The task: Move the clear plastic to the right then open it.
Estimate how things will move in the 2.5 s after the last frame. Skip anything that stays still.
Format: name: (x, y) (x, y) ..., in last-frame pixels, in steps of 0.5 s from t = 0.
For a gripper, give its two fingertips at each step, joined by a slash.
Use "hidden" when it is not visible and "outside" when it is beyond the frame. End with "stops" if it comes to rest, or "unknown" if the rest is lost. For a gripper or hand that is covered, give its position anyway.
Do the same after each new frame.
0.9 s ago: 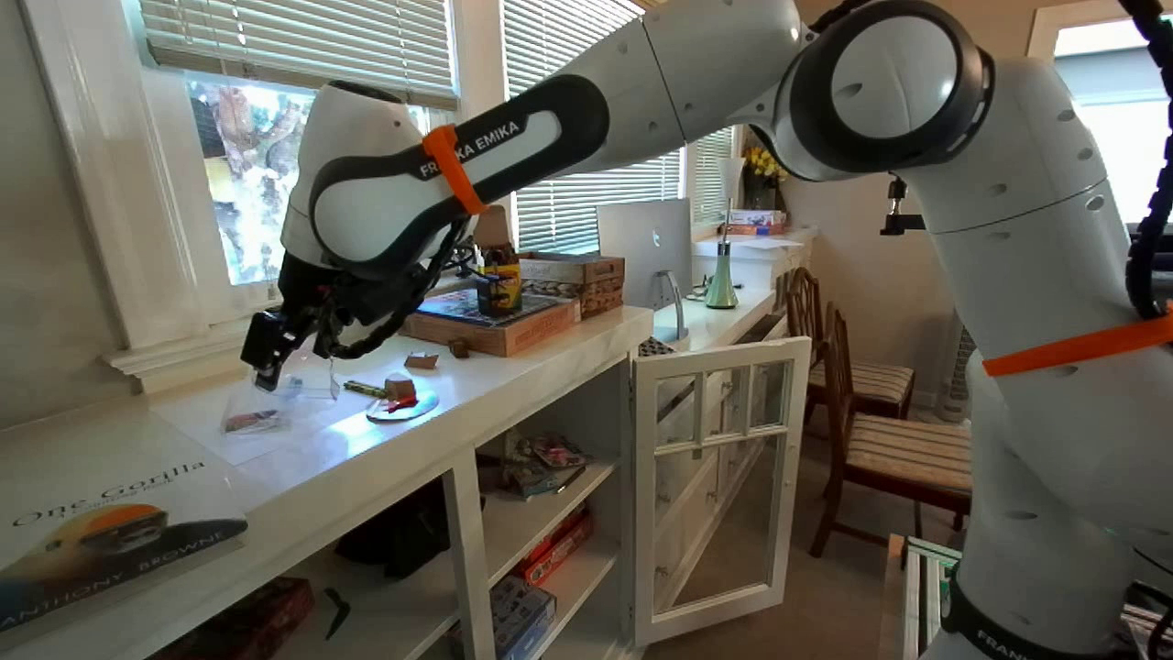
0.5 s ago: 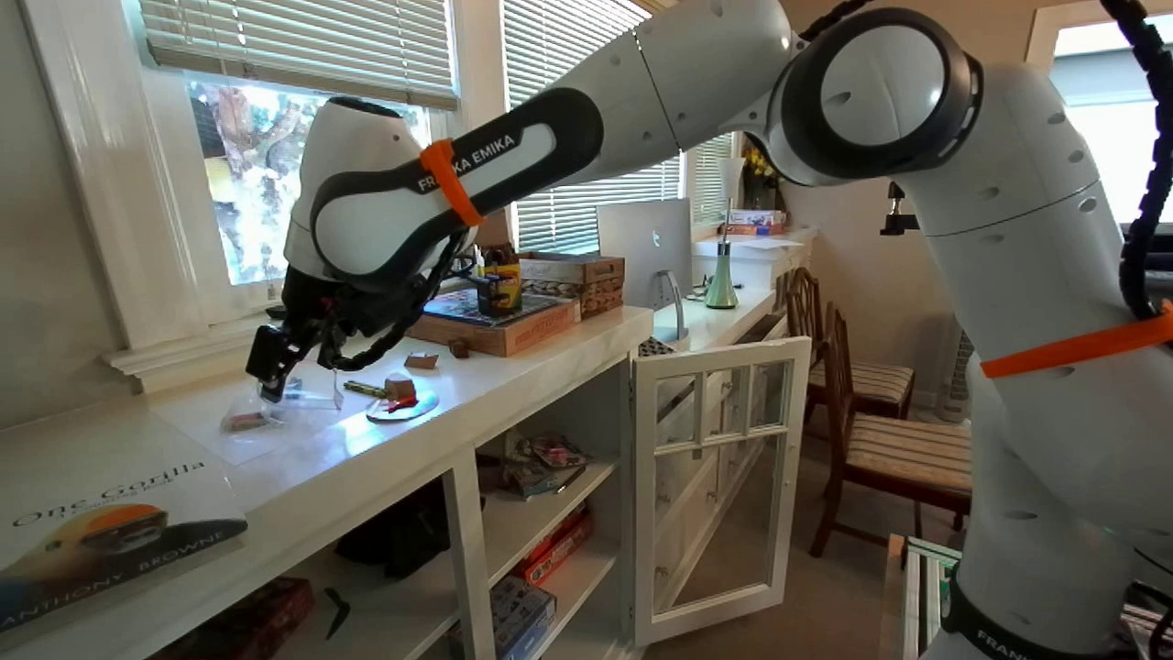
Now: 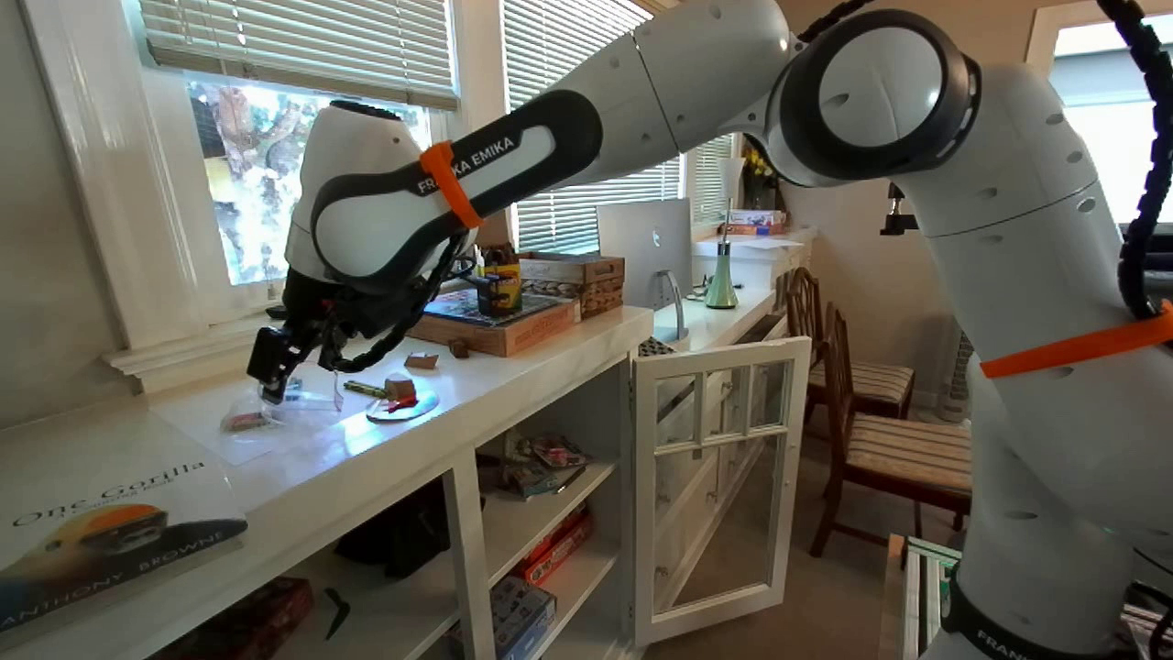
gripper: (325, 368)/(276, 399) (318, 375)/(281, 399) (303, 385)/(294, 391) (296, 381)/(296, 381) (290, 358)/(290, 359) (291, 327)/(291, 327)

